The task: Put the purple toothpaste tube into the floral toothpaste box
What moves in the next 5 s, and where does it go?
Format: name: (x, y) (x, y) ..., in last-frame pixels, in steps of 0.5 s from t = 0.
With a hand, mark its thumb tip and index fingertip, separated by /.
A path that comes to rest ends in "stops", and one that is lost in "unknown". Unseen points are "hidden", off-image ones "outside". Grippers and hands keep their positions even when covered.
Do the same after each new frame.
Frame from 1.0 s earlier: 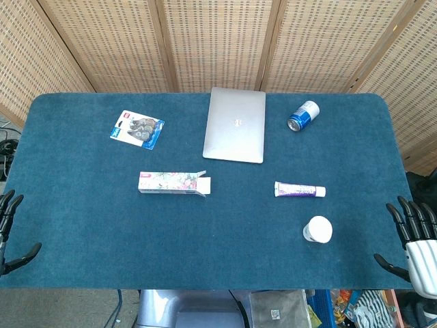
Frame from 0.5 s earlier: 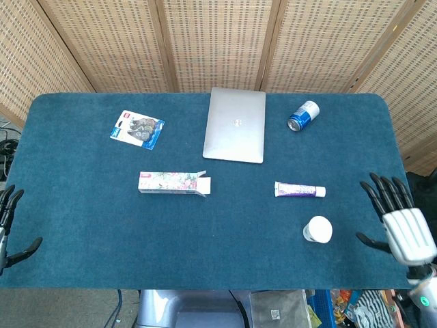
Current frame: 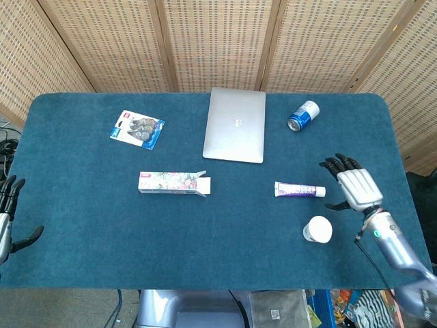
purple toothpaste tube: (300, 190) (300, 190) (300, 190) (299, 190) (302, 187) (308, 188) (313, 187) (314, 184) (312, 179) (299, 165) (290, 163)
floral toothpaste box: (173, 183) (173, 183) (173, 183) (173, 183) (173, 183) (173, 183) (173, 183) (177, 181) (191, 174) (219, 175) (233, 171)
left robot hand: (43, 227)/(25, 179) (44, 224)/(26, 177) (43, 225)/(24, 177) (43, 224)/(24, 177) (73, 210)/(67, 163) (133, 196)/(141, 154) (160, 195)/(174, 156) (173, 194)/(182, 163) (188, 186)/(191, 160) (217, 188)/(222, 161) (230, 186)/(233, 157)
right robot hand: (326, 205)/(320, 164) (309, 202)/(305, 172) (304, 200)/(301, 177) (301, 198)/(299, 180) (304, 195)/(303, 178) (311, 196)/(309, 179) (315, 195)/(314, 178) (317, 192)/(316, 175) (315, 187)/(313, 168) (301, 172)/(295, 151) (295, 172)/(283, 148)

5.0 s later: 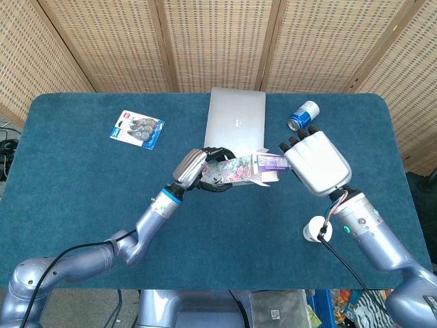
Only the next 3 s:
purple toothpaste tube: (290, 163) (273, 169) hidden hidden hidden hidden hidden
floral toothpaste box: (234, 171) (232, 169) (236, 170) (230, 168) (189, 178) (176, 191) (175, 194)
left robot hand: (231, 186)/(234, 156) (234, 182)/(238, 154) (239, 184)/(242, 154) (227, 182)/(230, 153) (183, 189)/(190, 164) (168, 199)/(176, 171) (157, 192)/(163, 147)
right robot hand: (294, 172)/(282, 148) (284, 178)/(271, 158) (269, 179)/(245, 135) (318, 158)/(295, 103) (358, 171)/(353, 117) (355, 189)/(352, 138) (361, 200)/(360, 150)

